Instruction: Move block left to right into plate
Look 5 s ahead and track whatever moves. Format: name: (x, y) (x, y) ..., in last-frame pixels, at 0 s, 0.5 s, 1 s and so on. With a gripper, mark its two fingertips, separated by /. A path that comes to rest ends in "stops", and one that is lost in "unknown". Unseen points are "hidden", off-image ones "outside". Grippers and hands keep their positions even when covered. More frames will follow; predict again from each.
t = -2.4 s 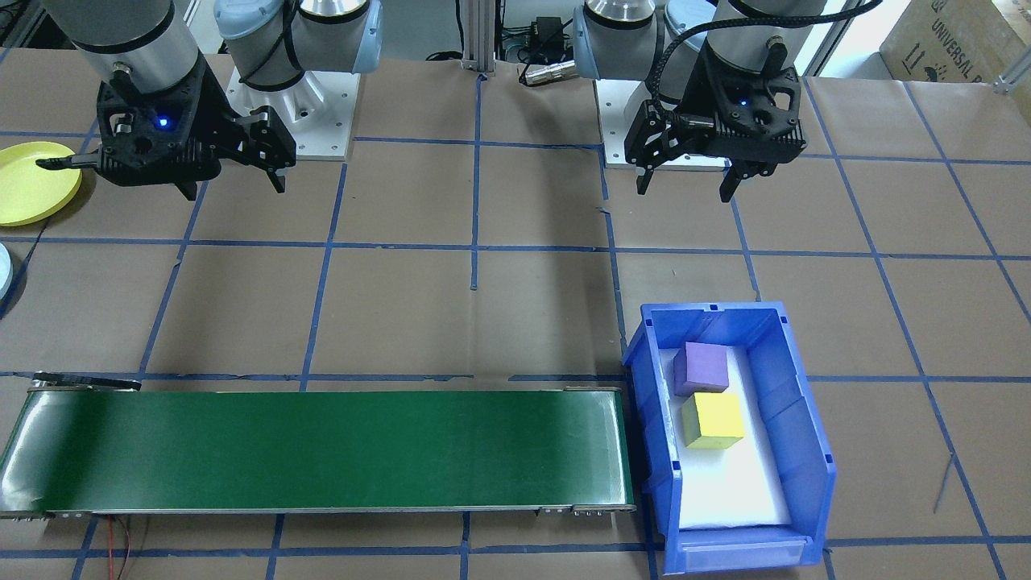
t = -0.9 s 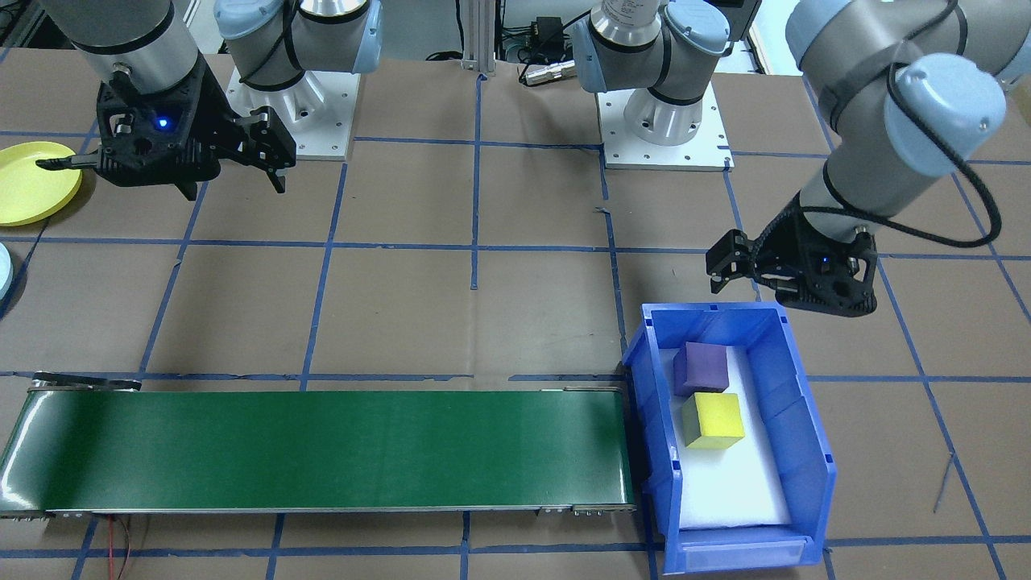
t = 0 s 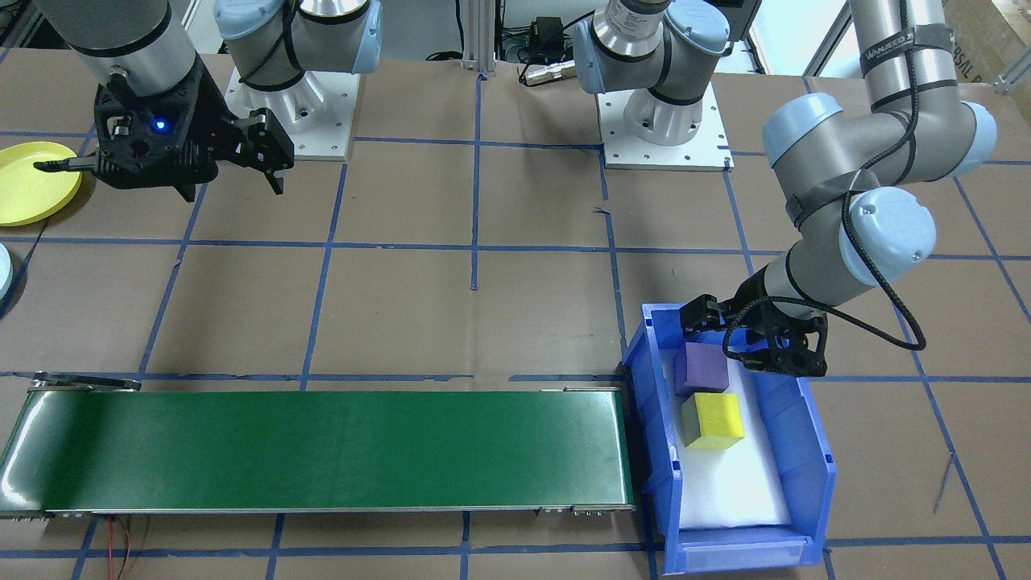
purple block: (701, 367) (701, 367) (701, 367) (701, 367) (693, 344) (676, 341) (650, 368) (623, 394) (597, 413) (572, 414) (547, 415)
robot's left gripper: (748, 340)/(689, 334) (736, 355)/(680, 351) (719, 367)/(688, 365) (719, 365)/(690, 362) (726, 333)/(693, 329) (666, 333)/(632, 329) (630, 375)/(597, 371) (624, 399)/(589, 395) (641, 398)/(574, 391) (650, 401)/(582, 394) (723, 412)/(652, 406)

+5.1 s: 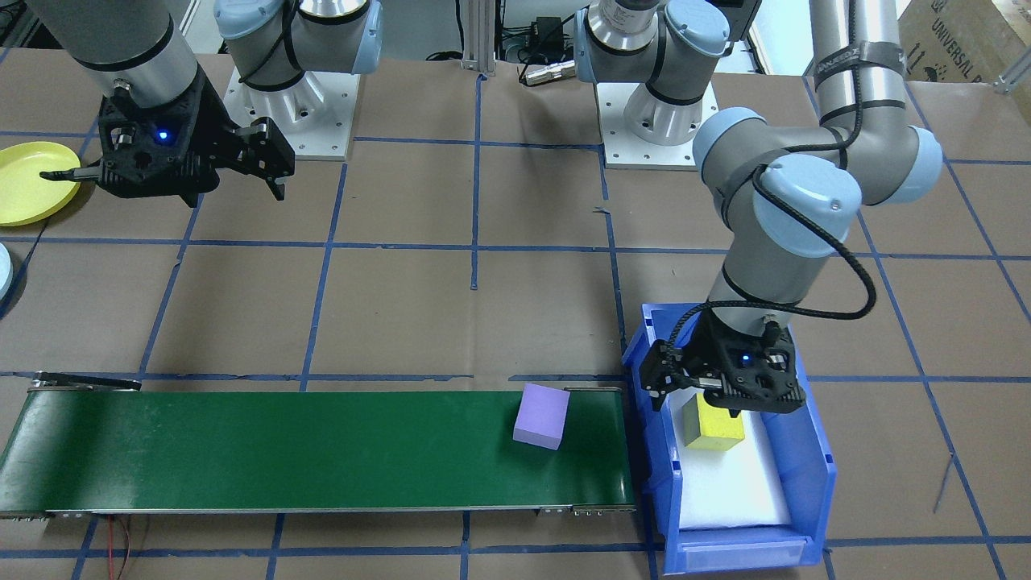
purple block: (541, 416) (513, 416) (486, 417) (458, 417) (436, 417) (413, 417) (382, 418) (350, 419) (329, 419) (305, 419) (274, 419)
yellow block: (712, 420) (712, 420) (712, 420) (712, 420) (712, 420) (713, 419) (716, 408) (720, 397) (673, 392) (631, 398) (599, 414)
robot's left gripper: (741, 413)/(670, 407) (749, 414)/(681, 407) (748, 411)/(682, 399) (746, 414)/(682, 402) (748, 415)/(686, 404) (732, 417)/(698, 412) (739, 419)/(707, 414) (745, 388)/(707, 381) (679, 379)/(641, 371) (597, 389)/(561, 380) (608, 408)/(540, 389)
robot's right gripper: (278, 195)/(198, 201) (276, 194)/(195, 201) (273, 195)/(190, 202) (276, 196)/(192, 204) (261, 217)/(177, 221) (249, 224)/(165, 226) (236, 235)/(153, 233) (186, 293)/(109, 286) (125, 369)/(58, 359) (127, 421)/(66, 411) (162, 434)/(110, 424)

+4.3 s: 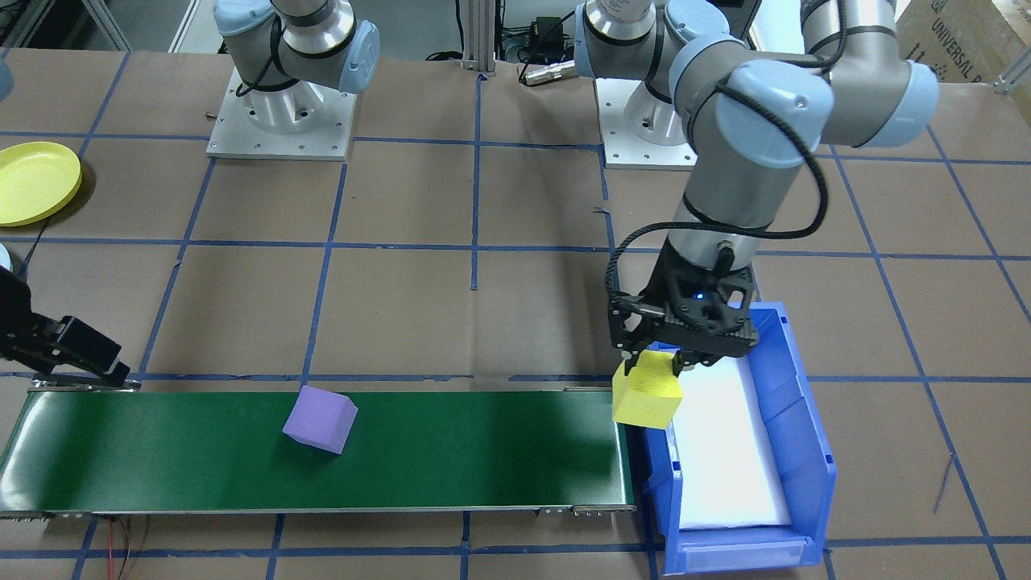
purple block: (319, 419) (289, 419) (259, 419) (233, 419) (213, 419) (186, 418) (122, 414) (58, 410) hidden hidden hidden
yellow block: (646, 390) (614, 406) (582, 423) (554, 432) (533, 433) (511, 433) (482, 433) (452, 433) (435, 433) (414, 433) (387, 433)
robot's left gripper: (622, 382)/(586, 373) (594, 401)/(553, 390) (612, 410)/(542, 392) (667, 379)/(592, 365) (758, 265)/(680, 259) (763, 195)/(685, 191) stops
robot's right gripper: (118, 406)/(54, 396) (150, 433)/(95, 423) (167, 441)/(115, 431) (179, 441)/(129, 431) (183, 439)/(133, 430) (187, 439)/(137, 430) (174, 429)/(153, 424) (91, 424)/(83, 423) outside outside outside

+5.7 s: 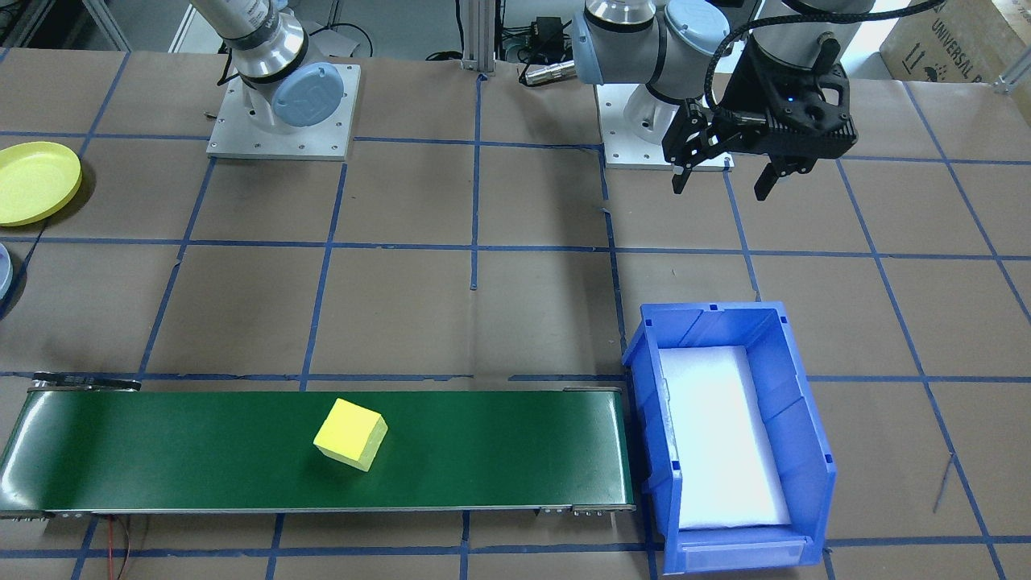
yellow block: (350, 433) (321, 433) (292, 433) (265, 434) (240, 435) (192, 417) (136, 392) (80, 367) (45, 271) (19, 186) (25, 182)
robot's right gripper: outside (68, 387)/(8, 372) (175, 430)/(124, 411) (222, 446)/(173, 425) (243, 456)/(195, 437) (252, 445)/(203, 432) (192, 439)/(176, 435) (106, 384)/(89, 381) (39, 248)/(23, 246) (28, 177)/(13, 174) (37, 172)/outside

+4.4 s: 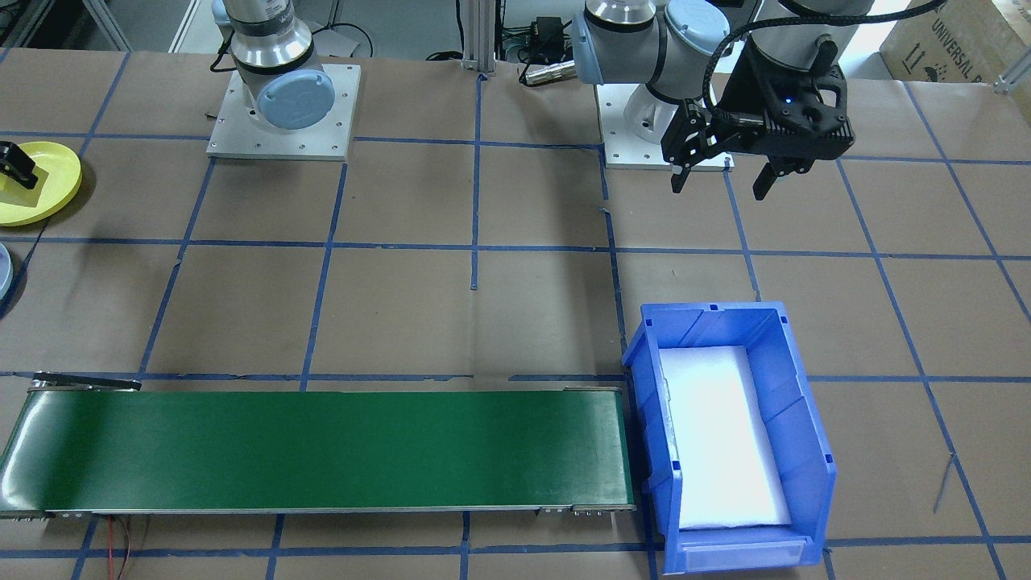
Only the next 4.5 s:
robot's right gripper: (26, 186)/(11, 184) (39, 170)/outside (16, 180)/outside outside (124, 259)/(42, 248) (249, 227)/(161, 224) (278, 203)/(193, 200) (295, 198)/(212, 197) (298, 200)/(216, 198) (299, 195)/(219, 185)

